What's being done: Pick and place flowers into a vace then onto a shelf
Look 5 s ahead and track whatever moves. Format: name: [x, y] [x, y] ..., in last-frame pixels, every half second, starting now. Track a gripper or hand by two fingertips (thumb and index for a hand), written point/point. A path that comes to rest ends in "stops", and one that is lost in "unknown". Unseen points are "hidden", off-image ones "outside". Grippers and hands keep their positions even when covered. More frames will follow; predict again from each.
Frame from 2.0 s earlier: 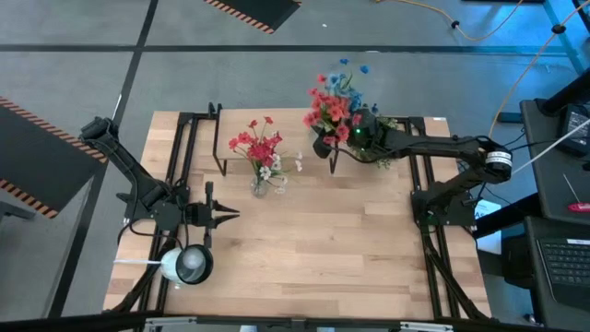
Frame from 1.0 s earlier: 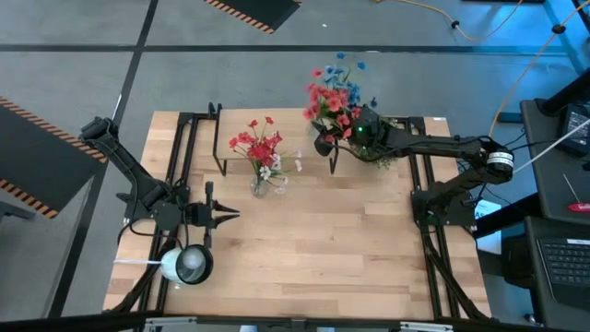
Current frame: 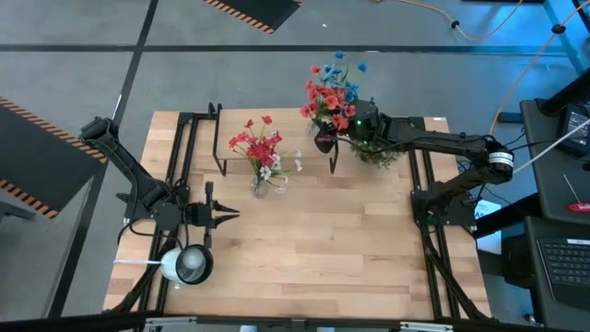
robot's right gripper: [313, 119]/[320, 110] [314, 121]/[322, 111] [318, 118]/[326, 109] [317, 121]/[324, 112] [320, 121]/[328, 111] [322, 122]/[330, 113] [324, 126]/[331, 117] [327, 128]/[335, 119] [331, 131]/[339, 122] [336, 133]/[343, 123] [341, 136]/[349, 127]

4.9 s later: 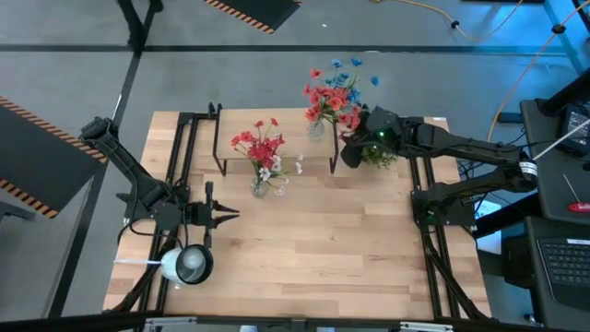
hand on the left: outside outside [85, 5]/[93, 6] [35, 109]/[42, 118] outside outside outside outside outside outside outside
robot's left gripper: [240, 213]/[240, 215] [240, 214]/[240, 216] [240, 214]/[240, 216] [240, 214]/[240, 216] [240, 209]/[240, 211] [238, 195]/[240, 204] [235, 186]/[240, 203] [242, 181]/[248, 198] [251, 179]/[257, 195] [248, 180]/[256, 195] [248, 184]/[256, 197]
robot's right gripper: [339, 137]/[347, 127] [343, 138]/[351, 128] [352, 130]/[361, 121] [353, 154]/[359, 145] [349, 185]/[349, 185] [349, 191]/[349, 191] [349, 191]/[349, 190] [349, 190]/[349, 189] [349, 191]/[349, 189] stops

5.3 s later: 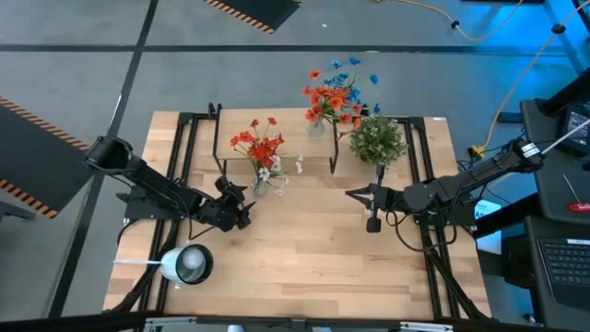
robot's left gripper: [249, 188]/[256, 202] [250, 199]/[256, 213] [249, 191]/[257, 209] [249, 196]/[257, 214] [247, 184]/[258, 202] [249, 178]/[262, 193] [254, 175]/[265, 191] [256, 176]/[266, 191] stops

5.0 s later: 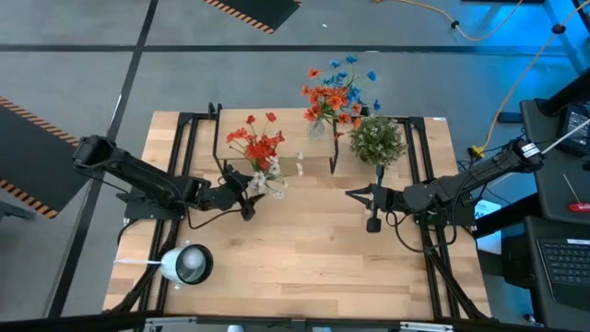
glass vase with red and white flowers: [261, 157] [263, 152] [257, 133] [254, 112] [257, 101] [260, 98] stops
robot's left gripper: [258, 180]/[265, 194] [260, 170]/[267, 186] [246, 145]/[257, 160] [246, 126]/[258, 138] [247, 120]/[259, 131] [248, 118]/[260, 130] [250, 120]/[261, 131] [249, 120]/[261, 131] [248, 122]/[261, 134] [247, 119]/[259, 132] [240, 125]/[251, 140]

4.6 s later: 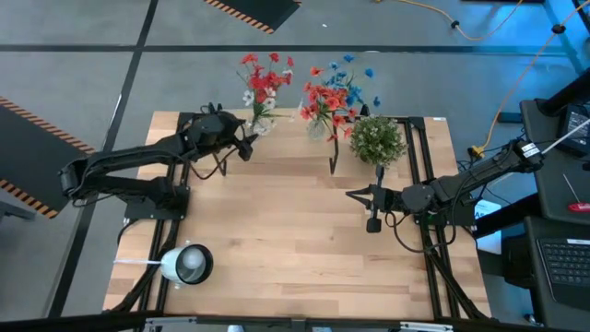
robot's left gripper: [247, 121]/[259, 134] [238, 125]/[248, 140] [230, 140]/[232, 145] [221, 159]/[221, 159] [224, 163]/[224, 164] [233, 172]/[233, 172] [233, 172]/[233, 172] [234, 176]/[234, 176] [233, 168]/[233, 168] [230, 160]/[230, 160] [230, 160]/[230, 160]
robot's right gripper: [346, 195]/[346, 194] [346, 195]/[346, 194] [346, 196]/[346, 196] [342, 191]/[342, 191] [346, 174]/[346, 174] [366, 171]/[366, 171] [374, 178]/[374, 178] [370, 181]/[370, 181] stops

